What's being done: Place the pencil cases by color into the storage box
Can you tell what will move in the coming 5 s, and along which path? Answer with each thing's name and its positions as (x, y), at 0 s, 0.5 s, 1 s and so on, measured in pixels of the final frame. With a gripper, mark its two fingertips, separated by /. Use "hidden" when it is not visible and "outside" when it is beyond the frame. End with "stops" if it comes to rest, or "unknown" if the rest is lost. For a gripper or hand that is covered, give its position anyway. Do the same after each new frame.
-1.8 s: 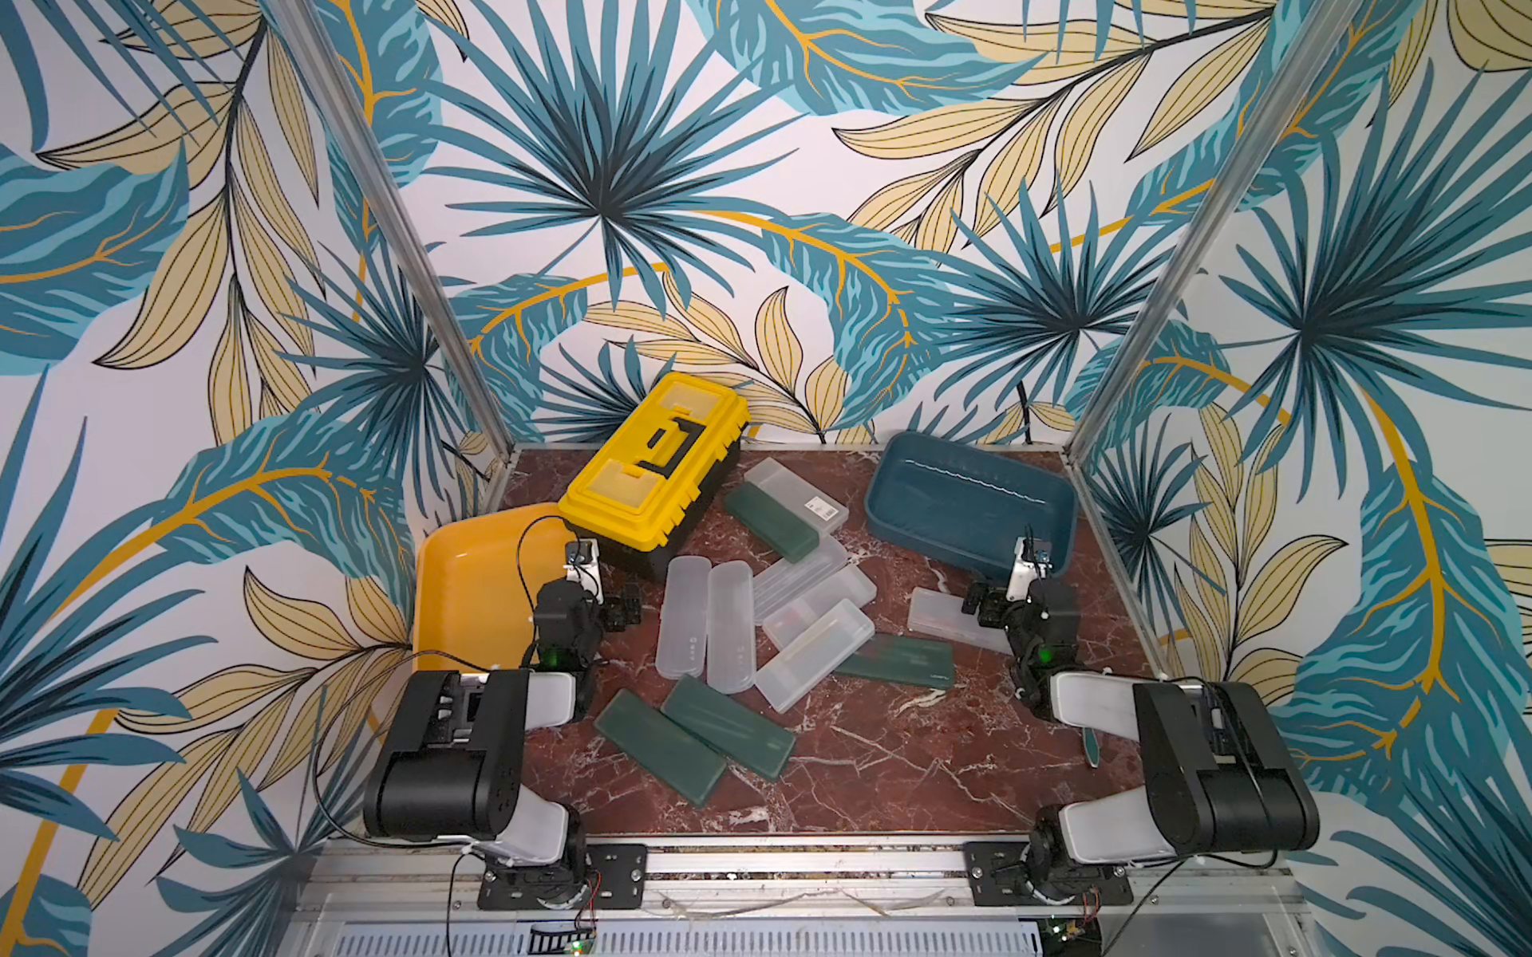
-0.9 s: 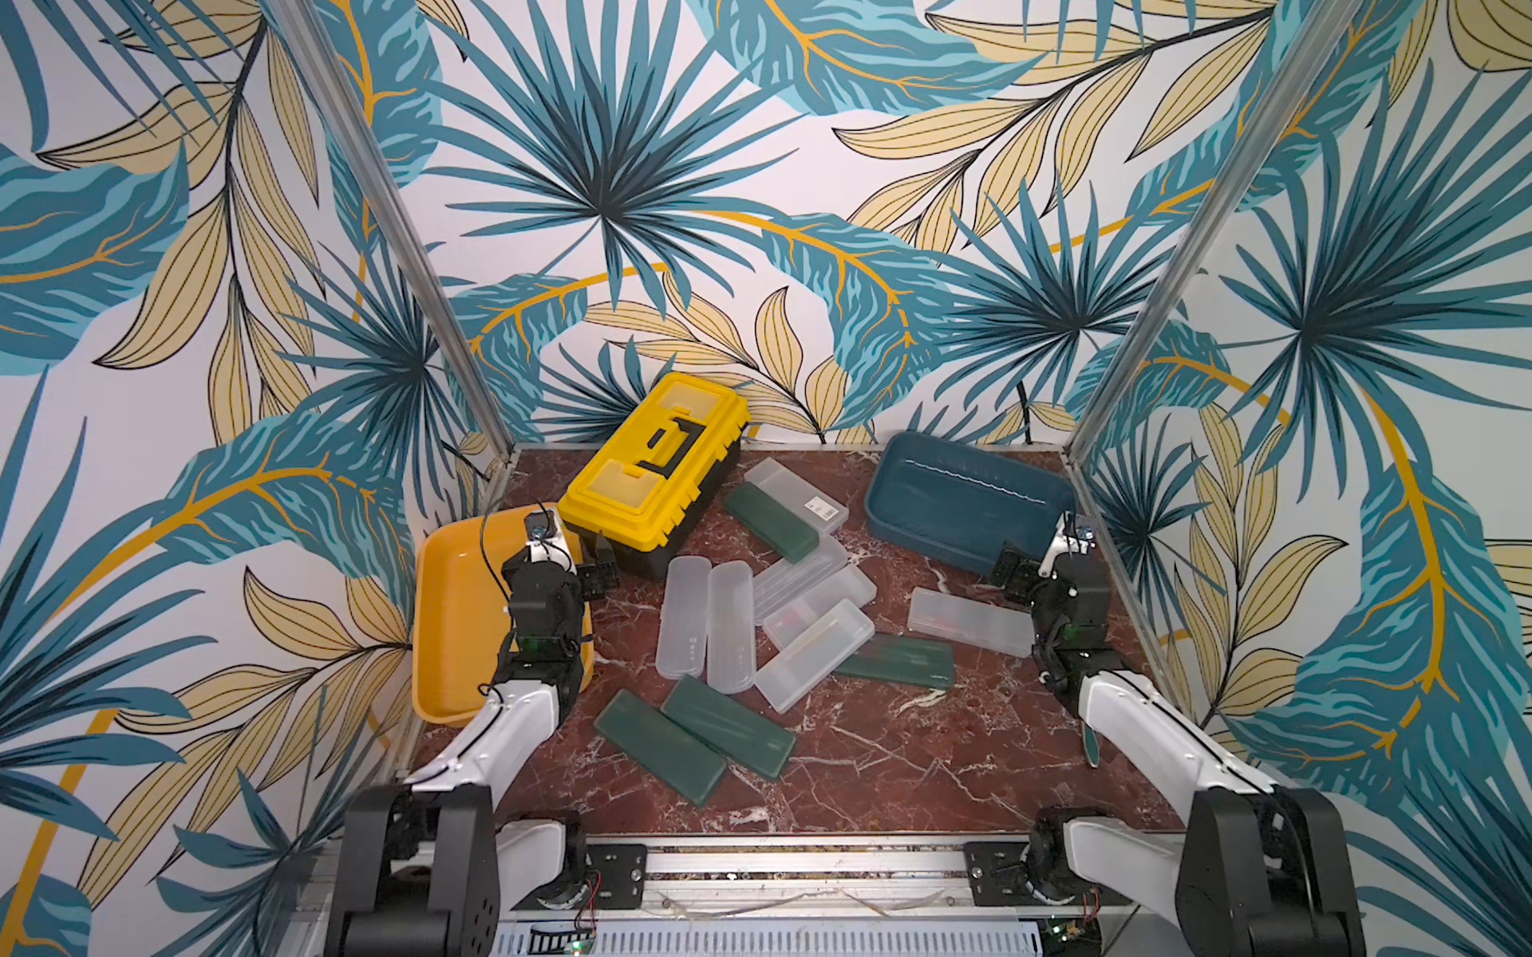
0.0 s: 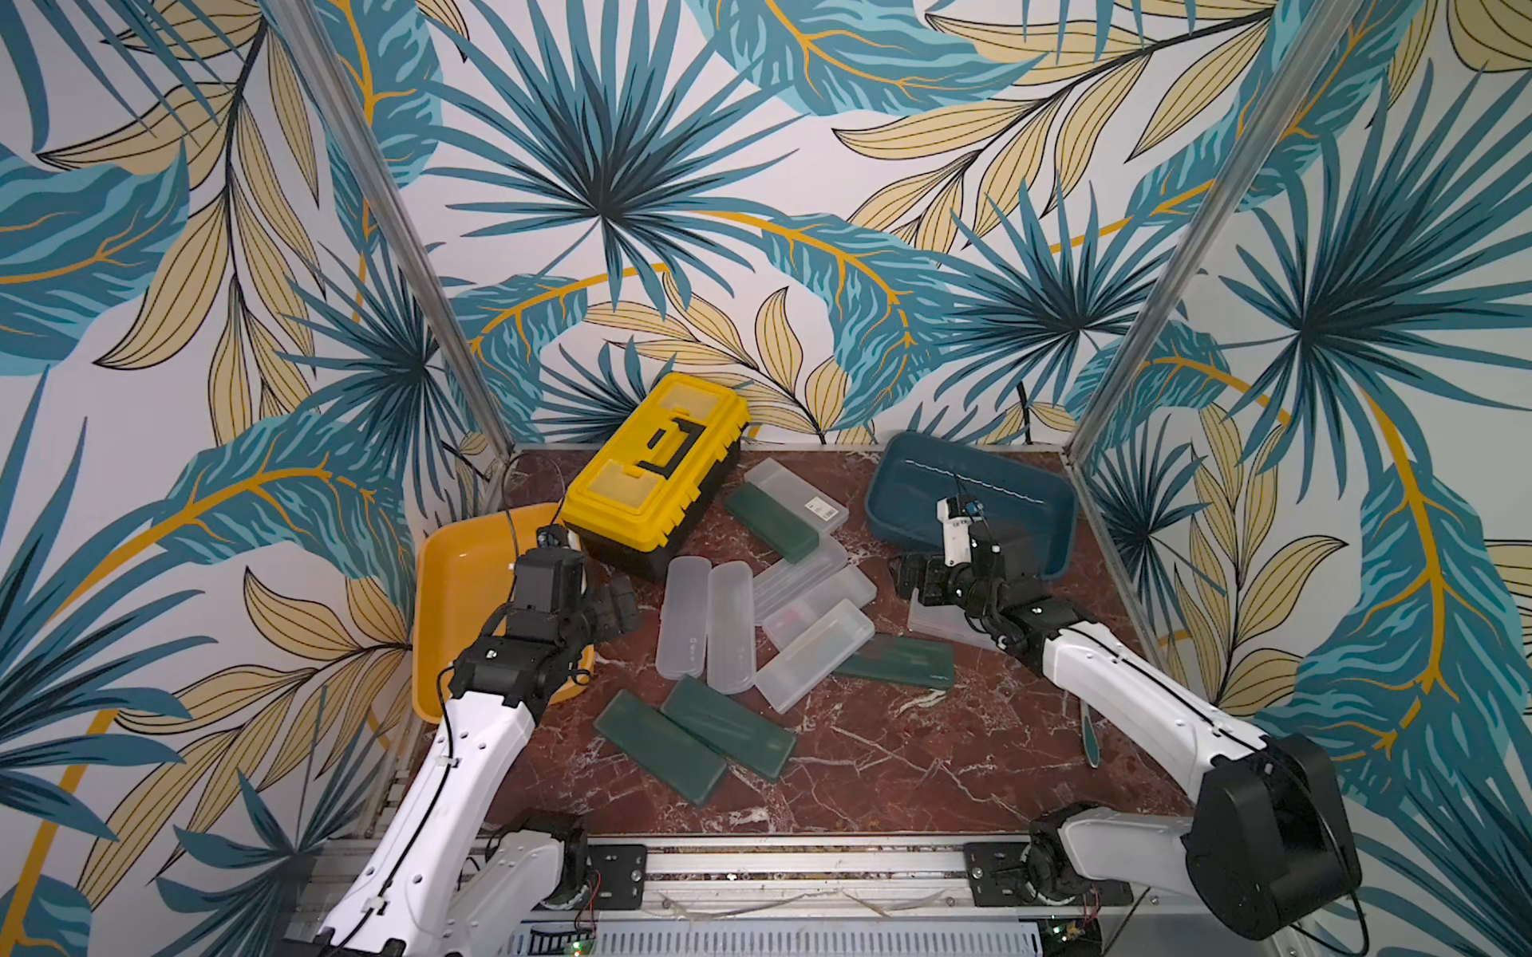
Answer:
left gripper: (632, 589)/(634, 622) (707, 605)/(701, 642) (782, 621)/(768, 661) (845, 635)/(823, 678) (849, 638)/(828, 681) (852, 639)/(830, 682) (854, 641)/(832, 684) (852, 635)/(830, 678) stops
right gripper: (900, 560)/(898, 593) (914, 572)/(908, 605) (927, 584)/(918, 617) (938, 593)/(926, 628) (944, 588)/(932, 623) (946, 582)/(934, 616) (944, 581)/(932, 613) (953, 579)/(958, 625) (966, 577)/(989, 640) (986, 589)/(993, 656) (979, 593)/(977, 658)

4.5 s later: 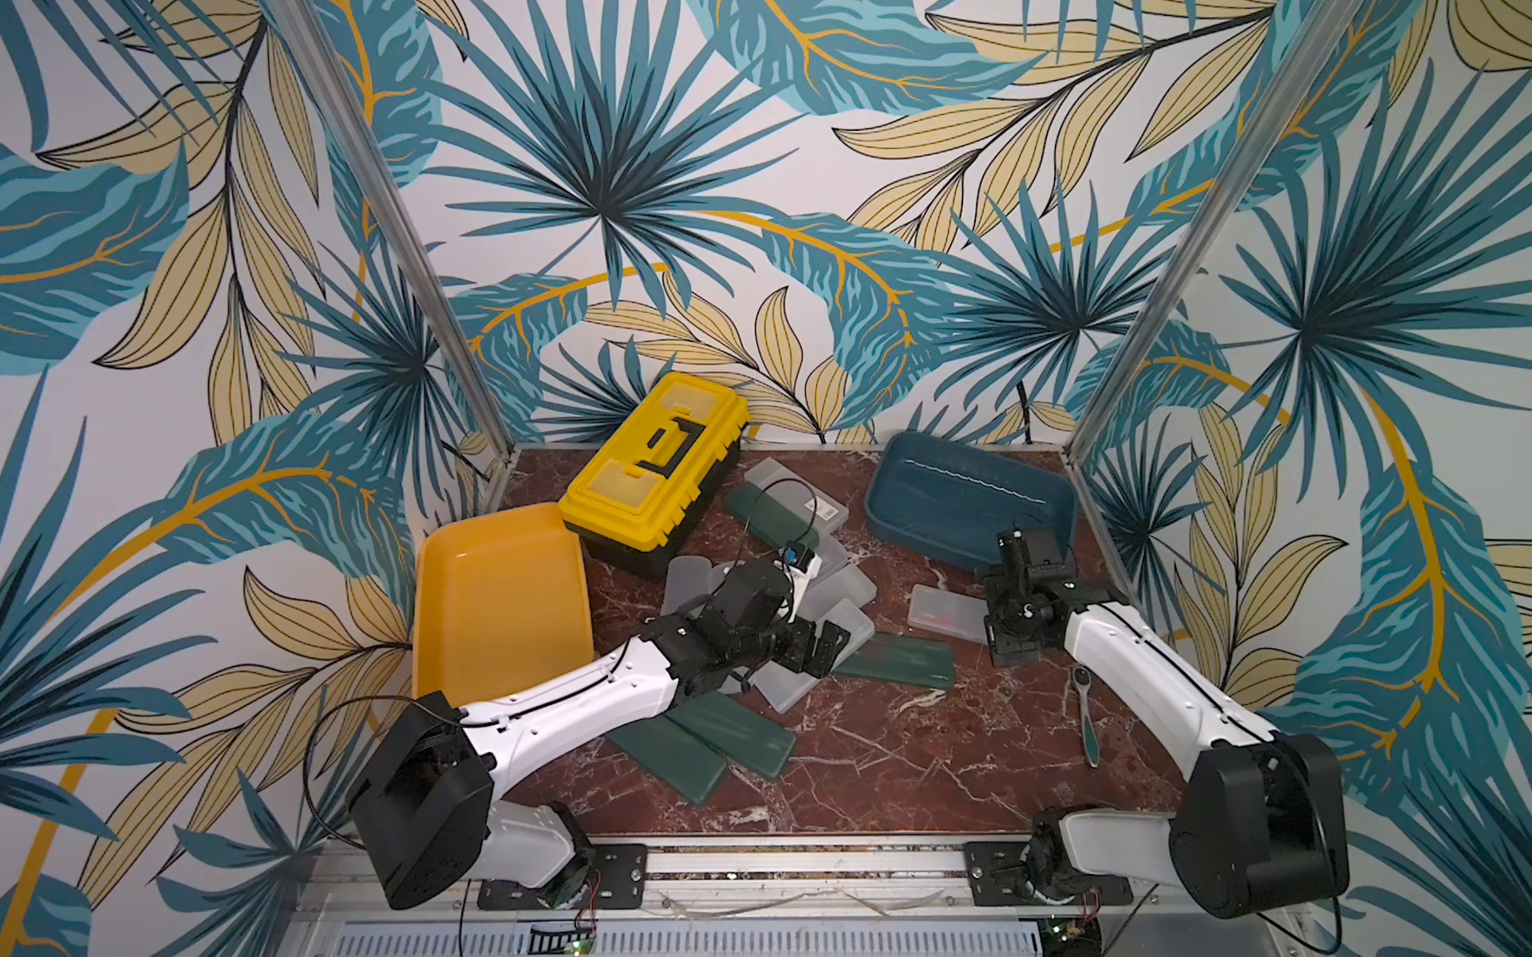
translucent white pencil case: (972, 622) (972, 622) (972, 622) (972, 622) (970, 621) (969, 624) (971, 591) (974, 532) (956, 480) (944, 455) (937, 466)
left gripper: (847, 632)/(823, 675) (845, 632)/(823, 672) (845, 632)/(823, 672) (847, 632)/(823, 674) (844, 632)/(821, 675) (843, 632)/(819, 675) (843, 632)/(819, 676) (843, 632)/(819, 677) (859, 642)/(829, 681) (882, 608)/(849, 645) (880, 593)/(847, 629)
right gripper: (986, 589)/(993, 656) (979, 593)/(977, 658) (979, 593)/(972, 646) (986, 597)/(979, 648) (989, 598)/(983, 647) (984, 600)/(988, 649) (979, 564)/(995, 614) (975, 503)/(1002, 551) (949, 454)/(978, 493) (937, 431)/(968, 465) (930, 442)/(963, 472)

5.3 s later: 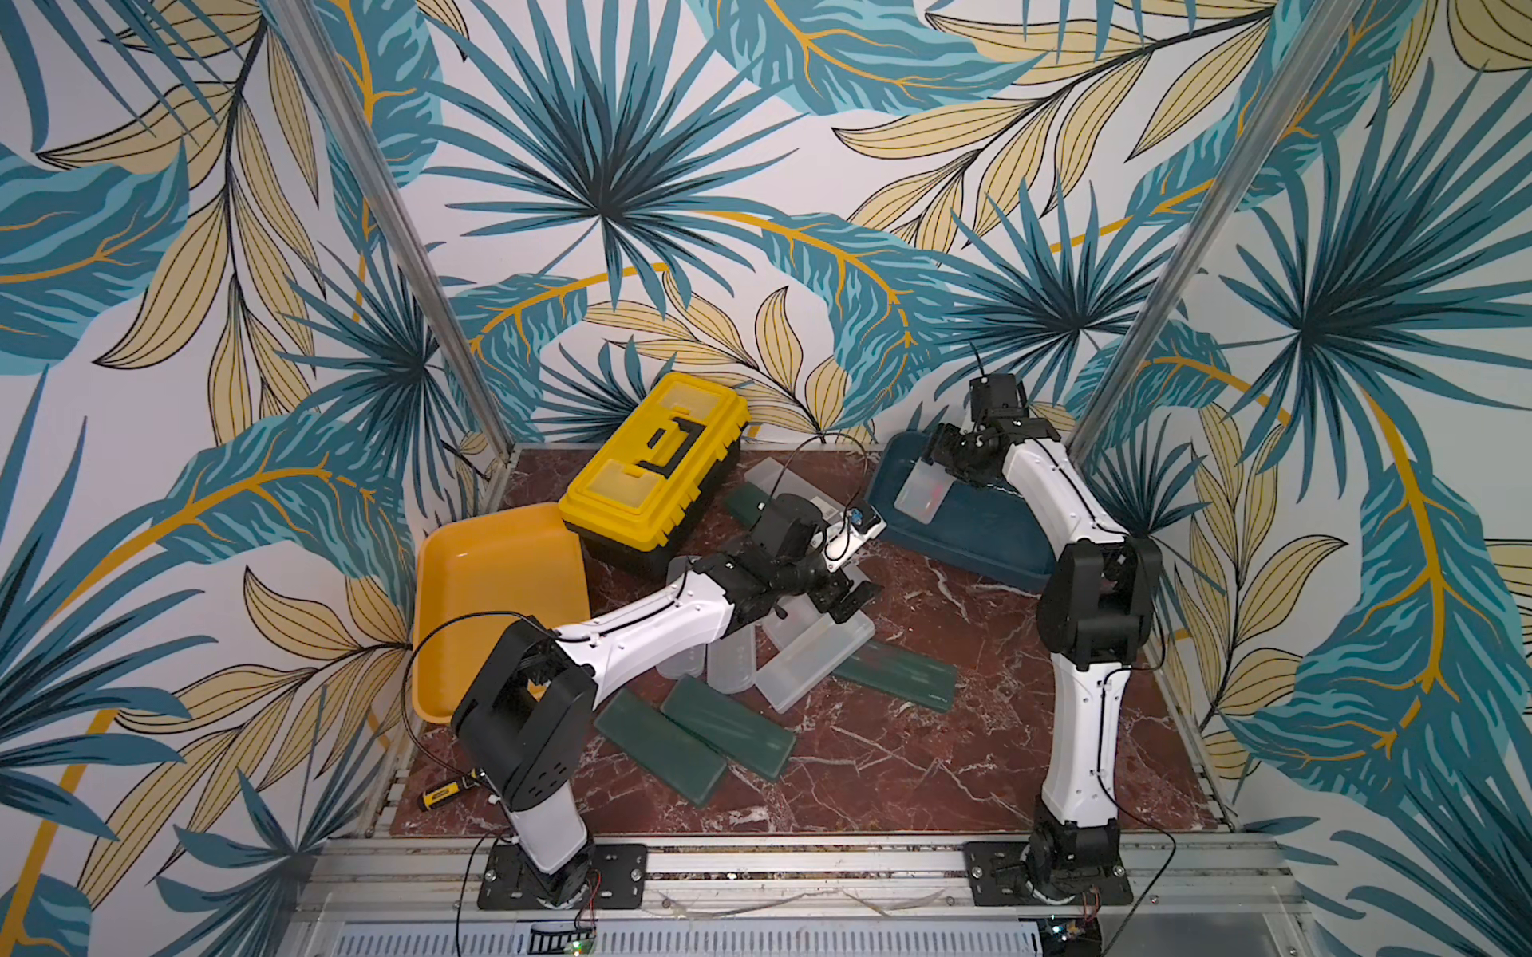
translucent white pencil case: (934, 476) (926, 488) (918, 504) (909, 519) (899, 524) stops
left gripper: (876, 586)/(843, 622) (874, 582)/(841, 618) (872, 587)/(838, 623) (871, 590)/(838, 626) (871, 591)/(838, 627) (863, 575)/(836, 615) (836, 592)/(812, 635) (806, 621)/(787, 667) (779, 646)/(765, 694) (760, 652)/(747, 701) (735, 642)/(720, 700)
right gripper: (926, 452)/(960, 478) (918, 462)/(952, 488) (911, 478)/(945, 502) (896, 496)/(936, 514) (883, 504)/(925, 517) (902, 464)/(945, 481) (932, 492)/(971, 511) (903, 547)/(938, 571) (859, 593)/(890, 623) (818, 592)/(855, 635) (771, 608)/(821, 656)

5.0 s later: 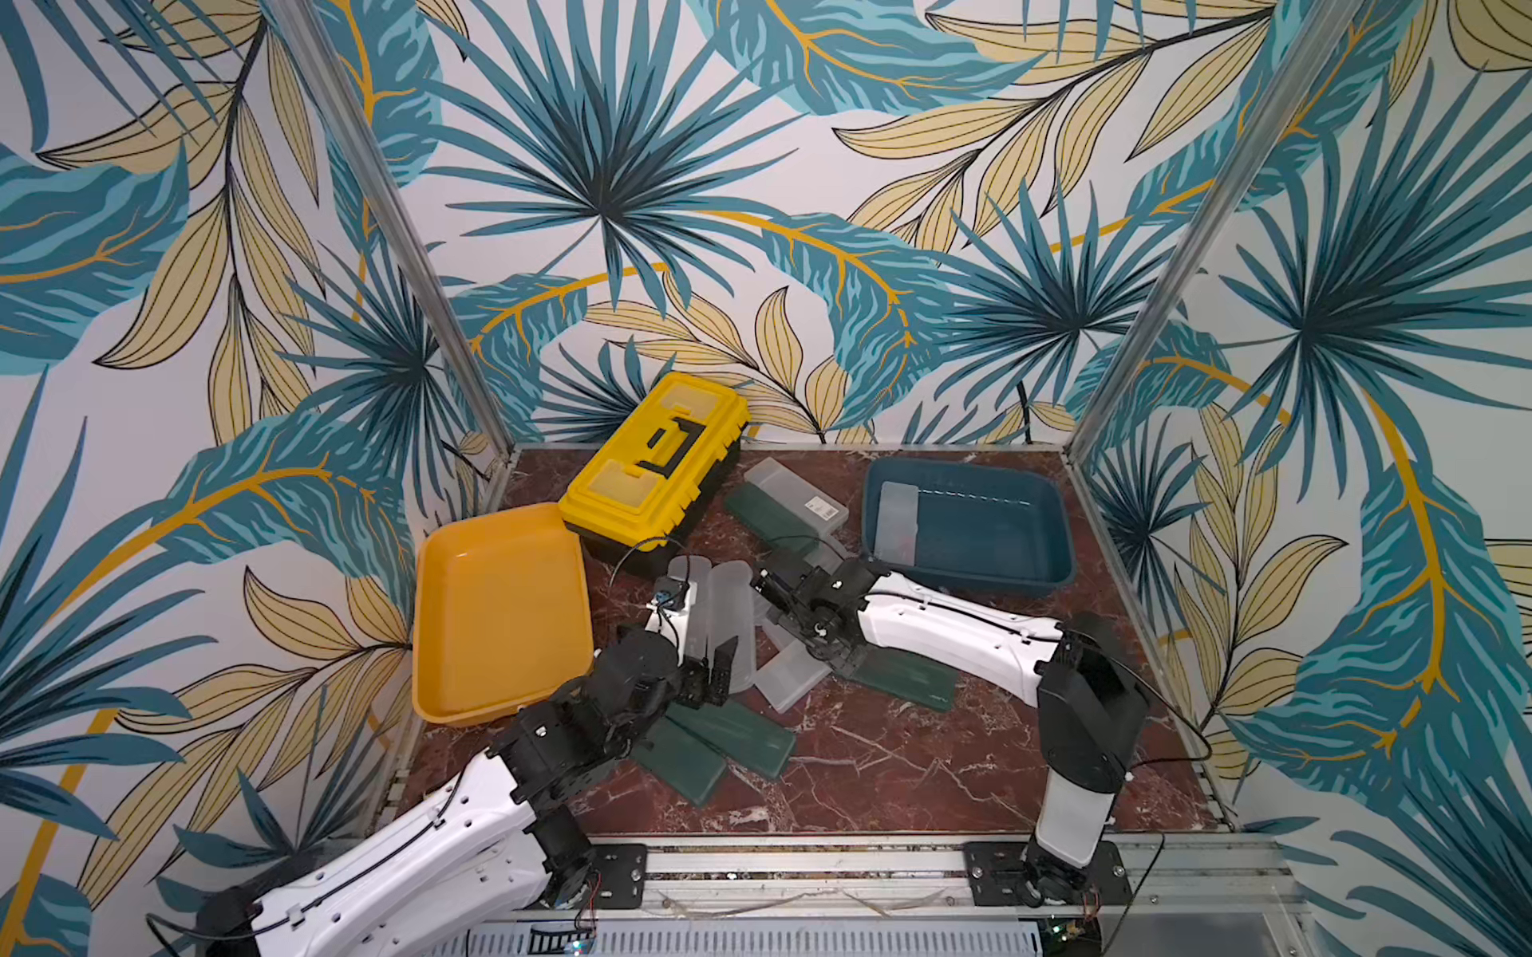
translucent white pencil case: (814, 656) (814, 656) (813, 656) (812, 656) (812, 656) (812, 656) (828, 653) (847, 655) (861, 667) (863, 668) (869, 656)
right gripper: (771, 608)/(821, 656) (771, 617)/(823, 667) (777, 625)/(825, 672) (783, 634)/(828, 676) (788, 640)/(828, 683) (790, 641)/(827, 684) (802, 641)/(845, 677) (818, 646)/(868, 672) (832, 662)/(887, 677) (835, 663)/(891, 677) (841, 651)/(898, 666)

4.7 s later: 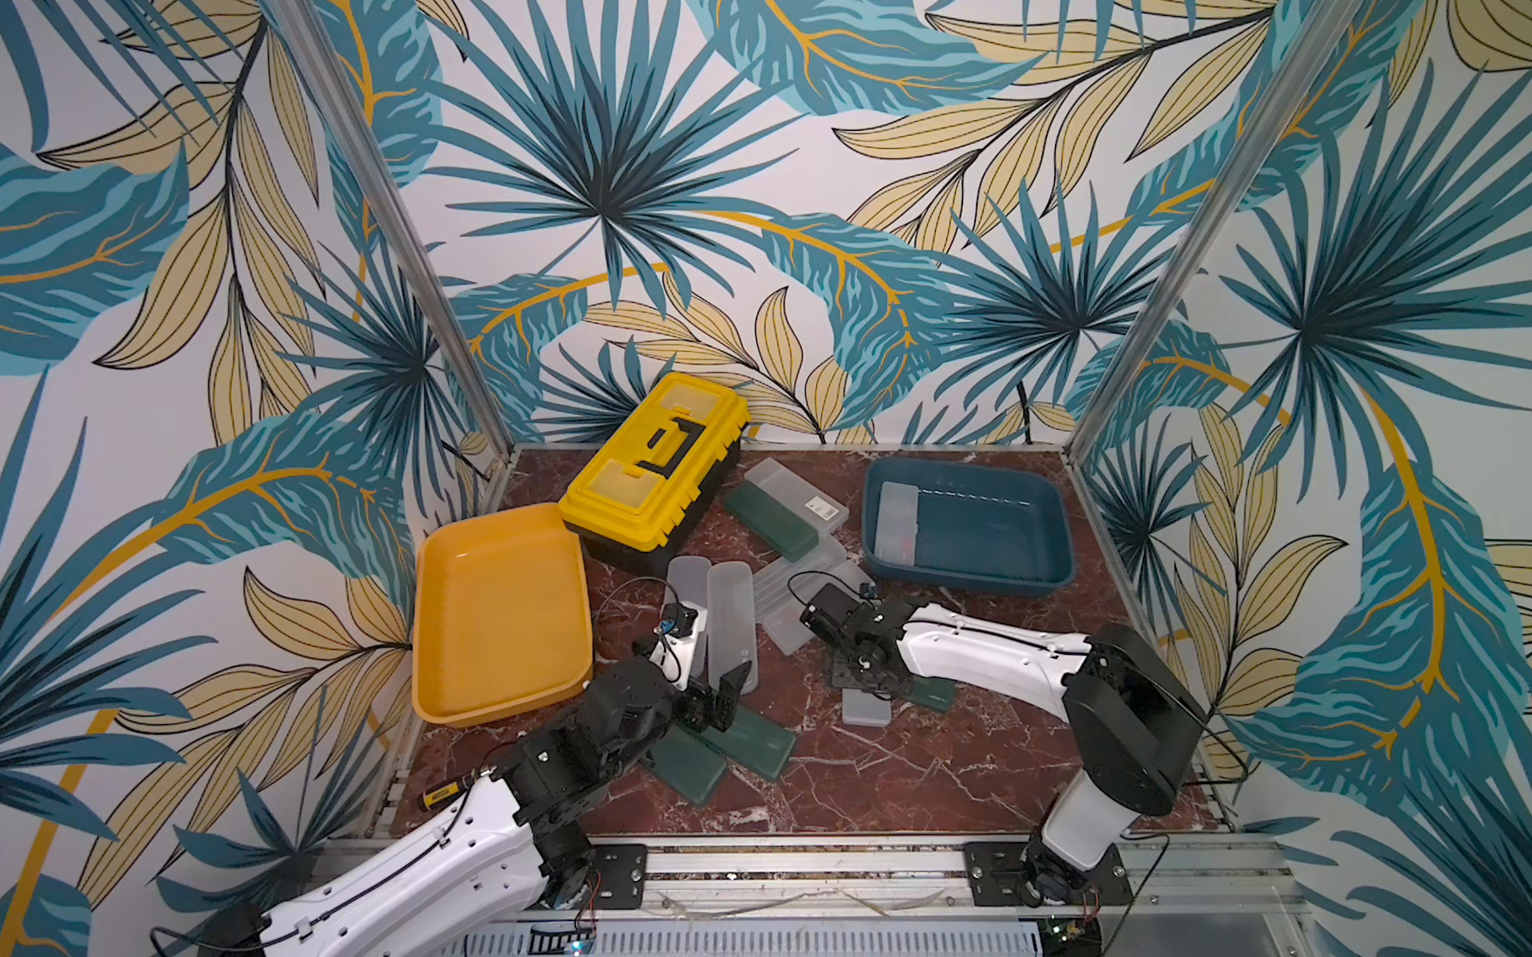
translucent white pencil case: (864, 668) (873, 646) (895, 604) (952, 523) (956, 498) (955, 503) (951, 511) (948, 520) (946, 525) stops
left gripper: (747, 663)/(728, 727) (767, 651)/(746, 711) (793, 632)/(771, 688) (852, 590)/(822, 635) (876, 581)/(844, 615) (876, 579)/(845, 610) (874, 575)/(843, 608) (872, 572)/(841, 608) (871, 572)/(840, 608) (871, 572)/(840, 608) (860, 562)/(831, 600)
right gripper: (835, 663)/(893, 677) (846, 641)/(902, 656) (868, 601)/(923, 615) (929, 513)/(978, 532) (935, 488)/(981, 503) (934, 494)/(979, 506) (932, 501)/(975, 513) (929, 510)/(972, 520) (927, 518)/(970, 527) (923, 519)/(966, 529) (914, 517)/(967, 529)

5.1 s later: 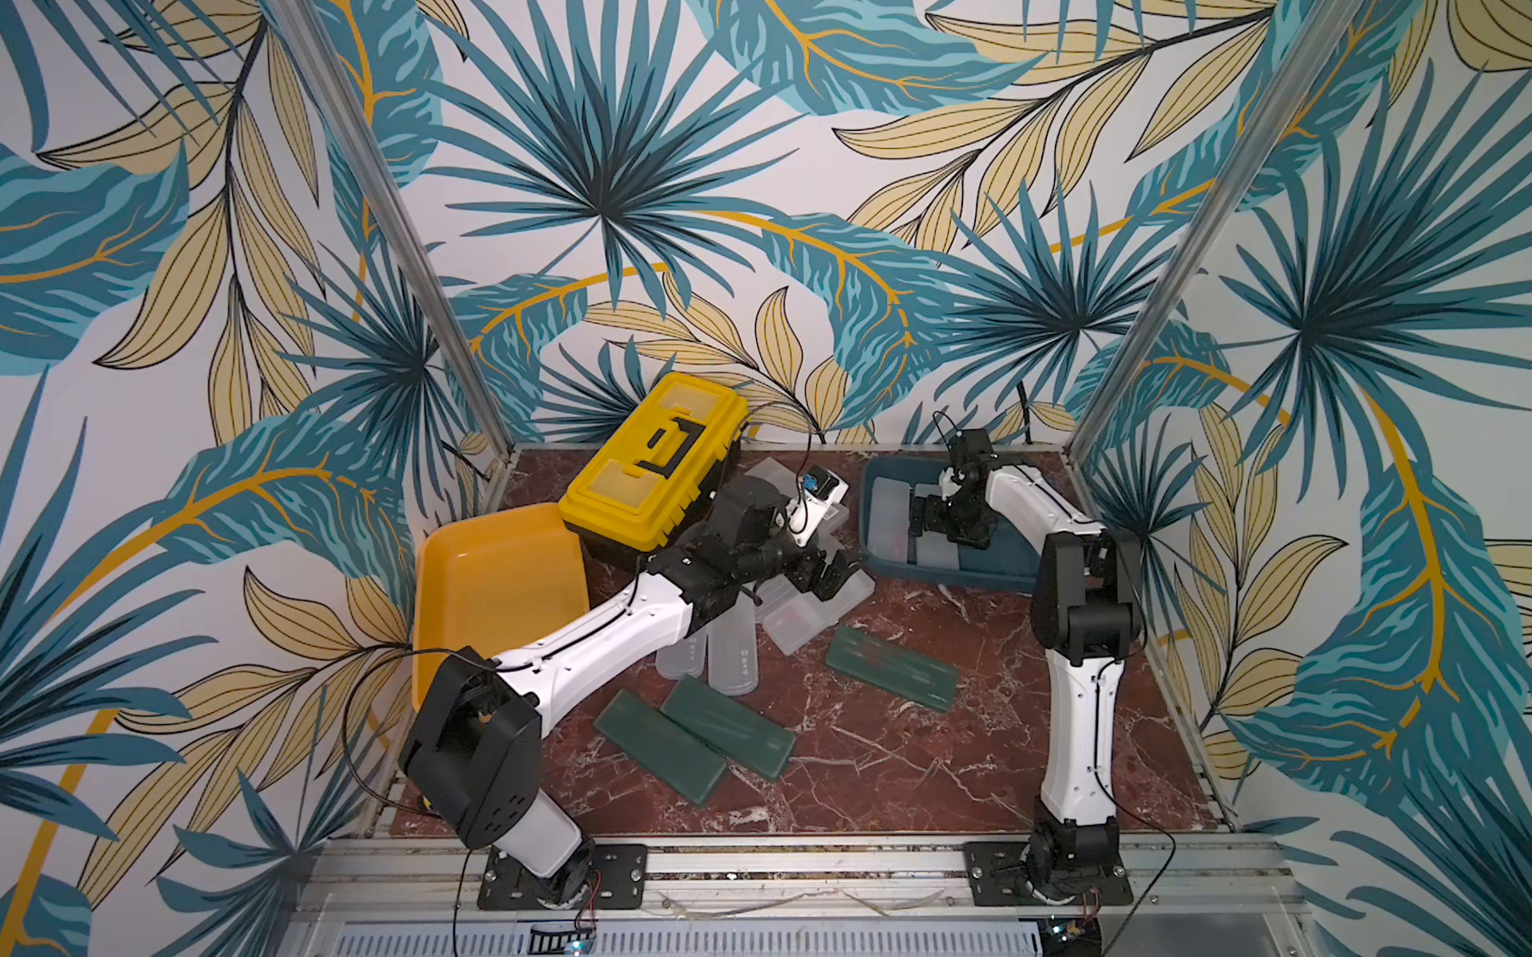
left gripper: (857, 560)/(828, 598) (833, 567)/(802, 615) (792, 579)/(770, 631) (744, 595)/(733, 650) (699, 601)/(697, 659) (663, 571)/(664, 627) (630, 545)/(637, 596) (622, 536)/(629, 586) stops
right gripper: (912, 517)/(967, 529) (907, 502)/(962, 517) (879, 526)/(927, 543) (827, 557)/(868, 577) (773, 586)/(810, 610) (720, 605)/(764, 634) (694, 607)/(745, 653) (684, 616)/(740, 665) (683, 624)/(740, 672) stops

